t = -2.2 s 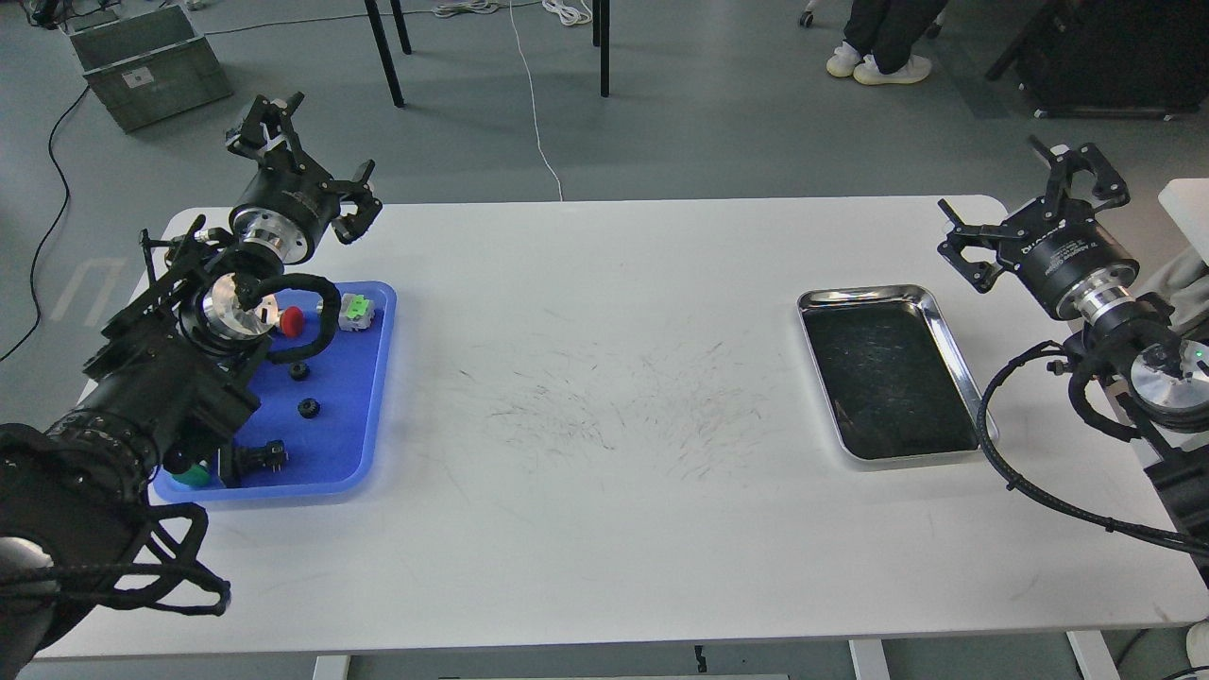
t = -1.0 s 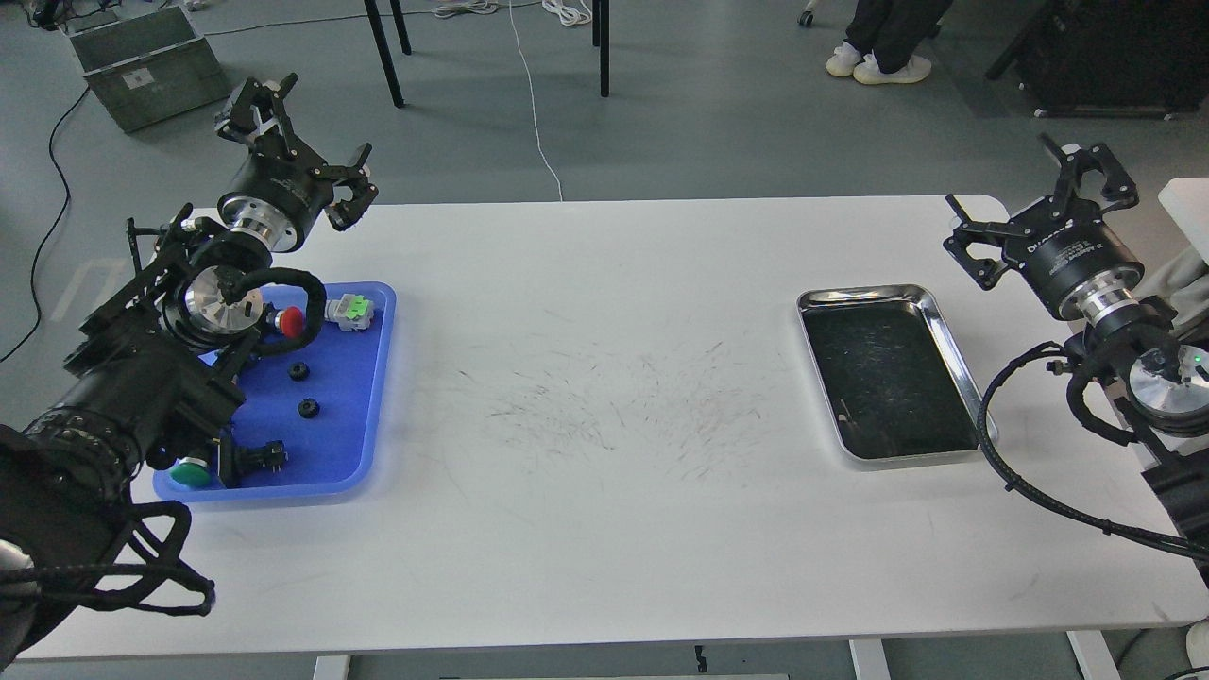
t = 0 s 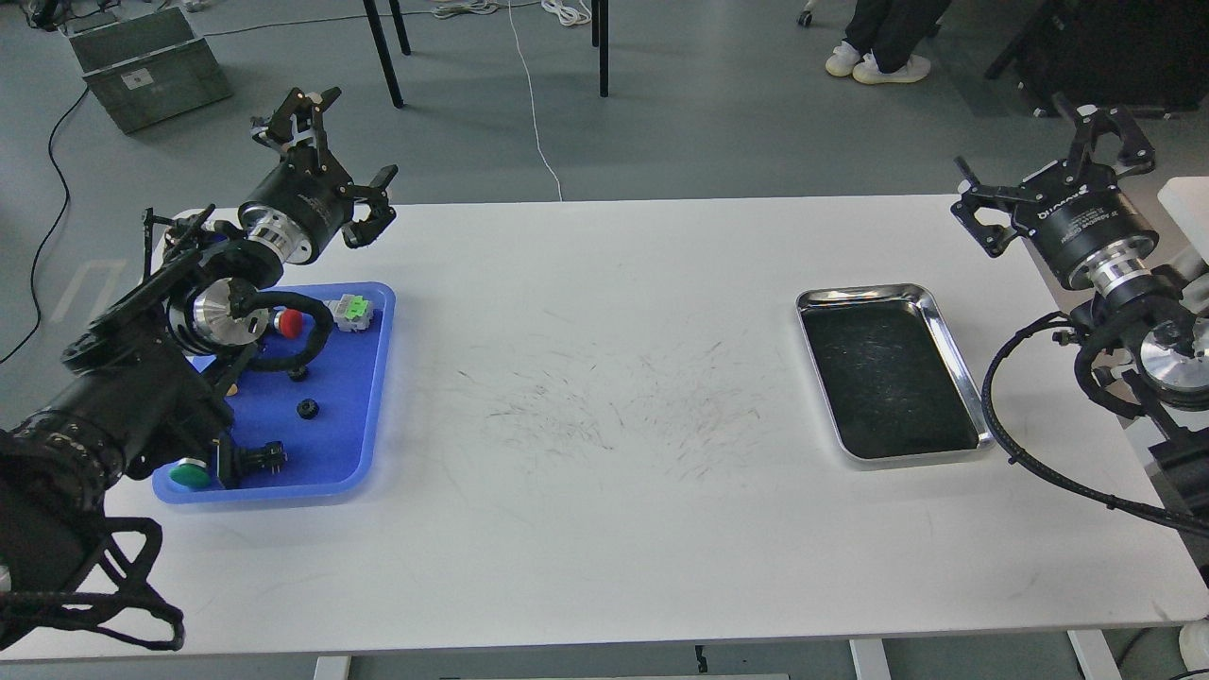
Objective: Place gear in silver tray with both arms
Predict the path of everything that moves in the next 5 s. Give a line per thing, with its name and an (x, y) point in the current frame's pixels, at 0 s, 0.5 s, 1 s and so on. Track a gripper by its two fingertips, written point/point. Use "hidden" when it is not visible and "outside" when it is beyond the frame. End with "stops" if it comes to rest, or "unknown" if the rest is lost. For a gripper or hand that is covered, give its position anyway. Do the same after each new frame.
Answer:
small black gear: (299, 372) (299, 372) (299, 372) hidden hidden (299, 372) (299, 372) (282, 353) hidden hidden hidden
robot's left gripper: (346, 101)/(394, 172) (314, 172)/(301, 240) (271, 291)/(208, 312) (329, 356)/(263, 350) (350, 362)/(288, 355) (336, 372)/(287, 366) (313, 378)/(287, 375) (302, 374)/(295, 373) (306, 261)/(299, 260) (592, 265)/(586, 263) (735, 358)/(729, 355)
robot's right gripper: (1063, 100)/(972, 158) (1084, 102)/(992, 161) (1076, 109)/(986, 169) (1075, 138)/(988, 195) (1076, 149)/(989, 205) (1074, 151)/(988, 207) (1072, 153)/(986, 208) (1069, 153)/(983, 209) (1071, 154)/(985, 210) (1080, 155)/(994, 211) (1090, 164)/(1003, 219)

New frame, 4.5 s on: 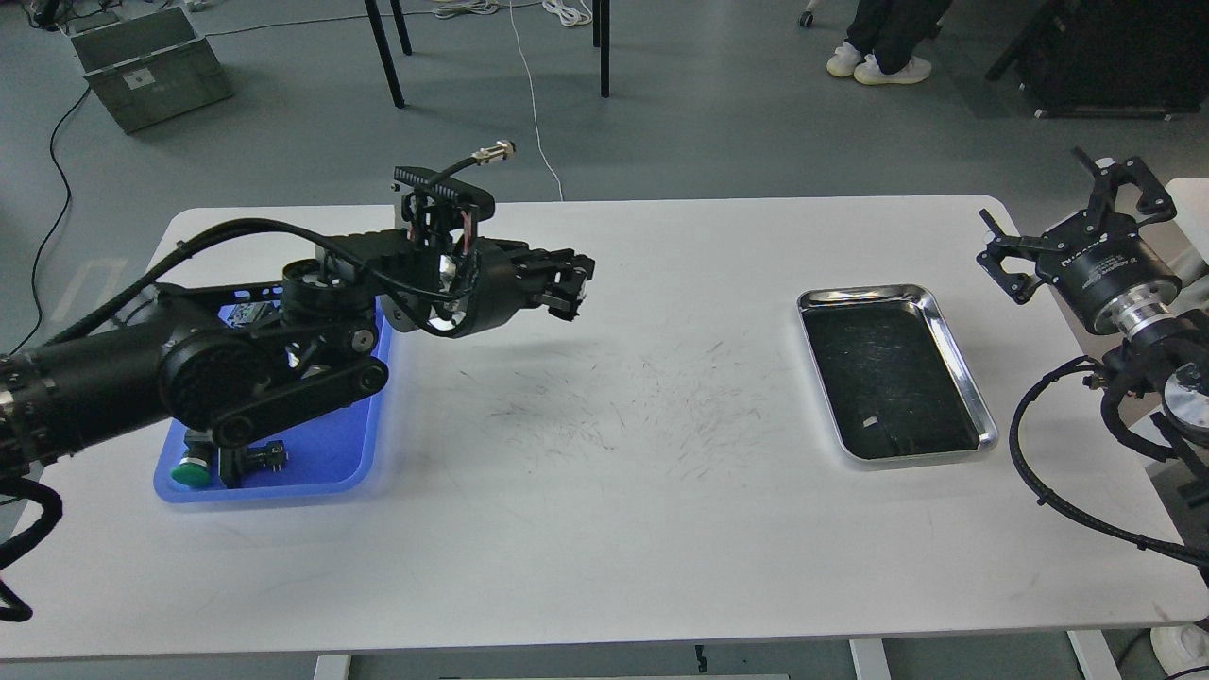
robot's left gripper: (618, 275)/(612, 272) (731, 360)/(724, 357) (702, 376)/(695, 373) (711, 411)/(695, 404) (726, 423)/(664, 395) (748, 266)/(678, 268) (436, 83)/(423, 152) (275, 105)/(322, 178) (232, 131)/(290, 198) (195, 132)/(257, 197) (197, 135)/(259, 200)
robot's right gripper: (1082, 158)/(995, 213) (1091, 164)/(1003, 219) (1092, 167)/(1004, 222) (1090, 172)/(1003, 226) (1088, 181)/(1002, 234) (1100, 174)/(1010, 226) (1094, 156)/(1004, 210) (1044, 79)/(956, 144) (784, 67)/(775, 159) (607, 306)/(682, 324) (650, 393)/(726, 394)

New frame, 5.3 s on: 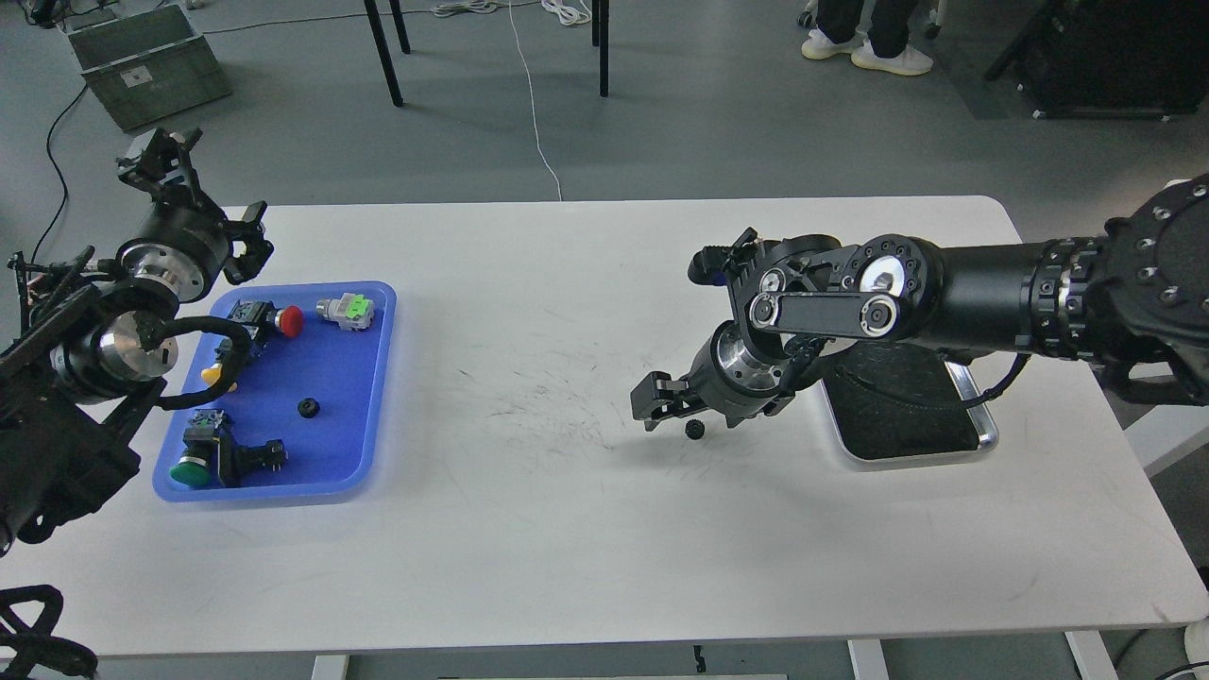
small black gear: (693, 429) (693, 429) (693, 429) (691, 422) (686, 406) hidden hidden hidden (894, 338) stops
robot's left gripper: (199, 136)/(261, 201) (194, 135)/(257, 200) (198, 137)/(260, 201) (198, 135)/(261, 200) (202, 136)/(264, 200) (207, 134)/(270, 199) (205, 133)/(267, 198) (206, 133)/(268, 198) (207, 133)/(269, 198) (182, 131)/(248, 195) (204, 20)/(276, 96)
robot's right gripper: (654, 423)/(729, 422) (654, 441)/(726, 440) (670, 435)/(719, 435) (694, 430)/(710, 429) (694, 384)/(696, 384) (931, 198)/(932, 199) (892, 328)/(893, 328) (886, 336)/(905, 342) (855, 310)/(918, 336) (841, 159)/(881, 216) outside/(936, 55)

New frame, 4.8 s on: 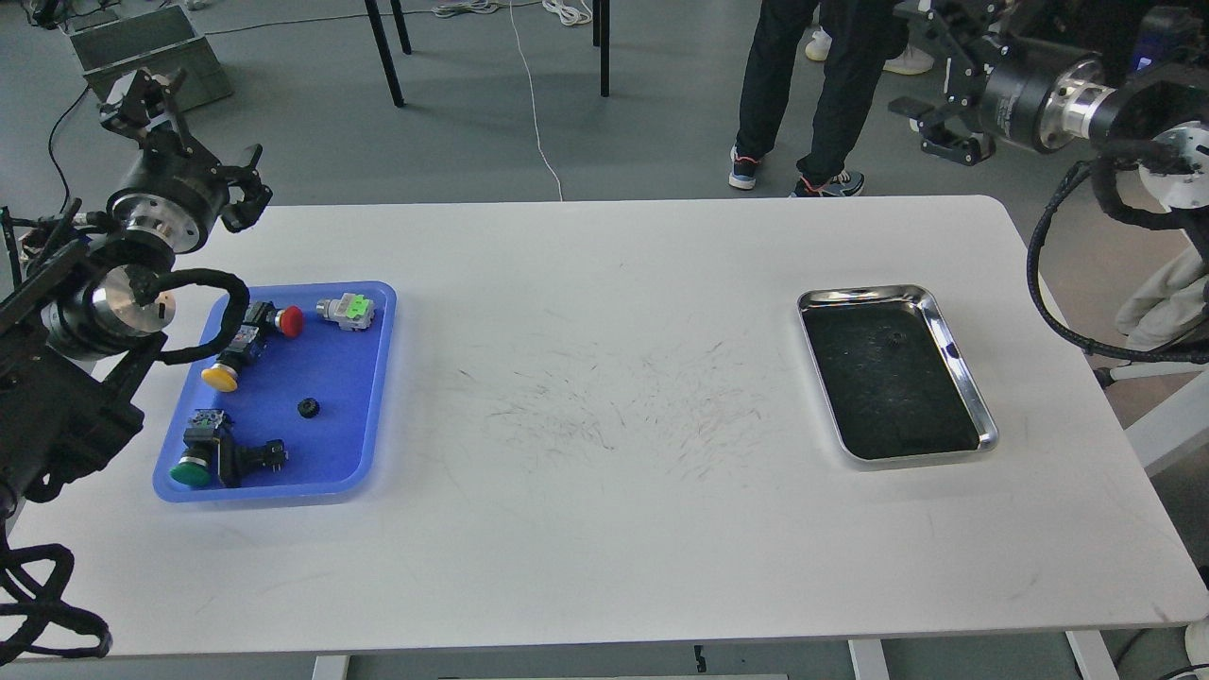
robot's left gripper: (184, 76)/(256, 144) (316, 36)/(347, 119) (332, 192)/(285, 221) (333, 360)/(272, 335) (357, 393)/(304, 367) (343, 404)/(303, 383) (319, 411)/(301, 401) (305, 400)/(301, 397) (372, 212)/(366, 208) (680, 298)/(675, 294) (736, 392)/(730, 388)
robot's right gripper: (910, 7)/(901, 99) (1092, 22)/(1001, 98) (1073, 175)/(987, 226) (1074, 177)/(988, 228) (1078, 179)/(992, 230) (1086, 175)/(999, 226) (1080, 177)/(994, 229) (1078, 177)/(993, 229) (1076, 178)/(991, 230) (1107, 177)/(1020, 229) (1109, 163)/(1021, 217)

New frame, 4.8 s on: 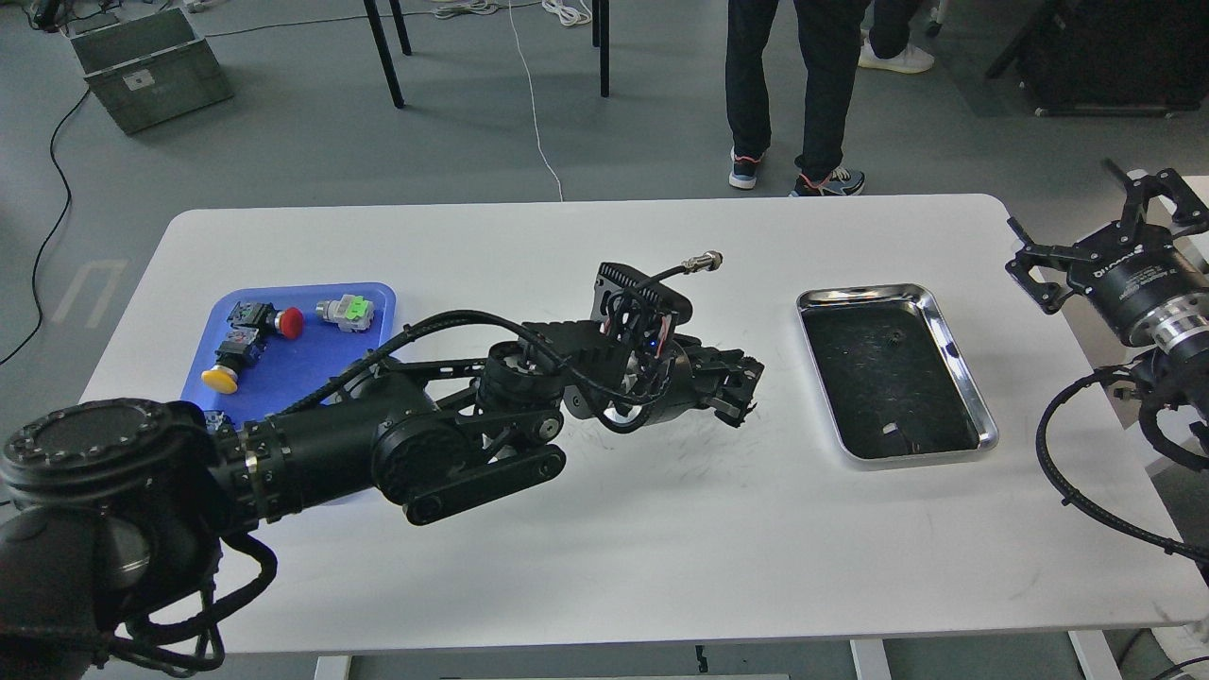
robot's left gripper: (757, 369)/(751, 365) (734, 417)/(728, 413) (731, 444)/(721, 437) (747, 460)/(694, 428) (751, 435)/(687, 403) (693, 189)/(634, 217) (298, 9)/(338, 92) (255, 98)/(322, 160) (252, 123)/(316, 184) (242, 139)/(305, 198) (231, 144)/(296, 202)
robot's right gripper: (1109, 166)/(1021, 219) (1104, 163)/(1016, 216) (1108, 165)/(1019, 218) (1106, 166)/(1017, 219) (1109, 165)/(1020, 218) (1099, 146)/(1010, 201) (1078, 76)/(988, 144) (866, 76)/(840, 172) (701, 347)/(767, 359) (651, 433)/(721, 409) (658, 463)/(724, 429)

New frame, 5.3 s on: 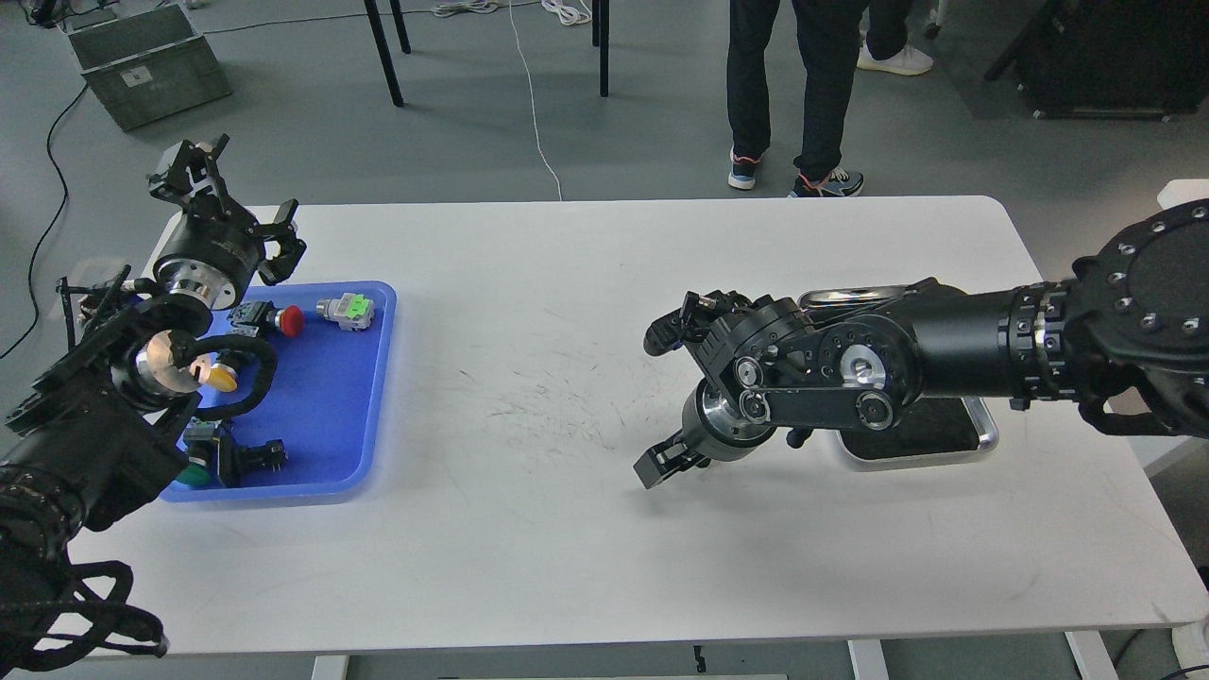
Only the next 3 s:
small black gear: (701, 457) (701, 457) (730, 455) (766, 453) (802, 451) (838, 448) (874, 446)
robot's right gripper: (660, 473)/(721, 440) (676, 469)/(715, 446) (699, 452)/(700, 451) (732, 286)/(734, 285) (904, 351)/(905, 351) (932, 408)/(935, 407) (897, 404)/(943, 400)

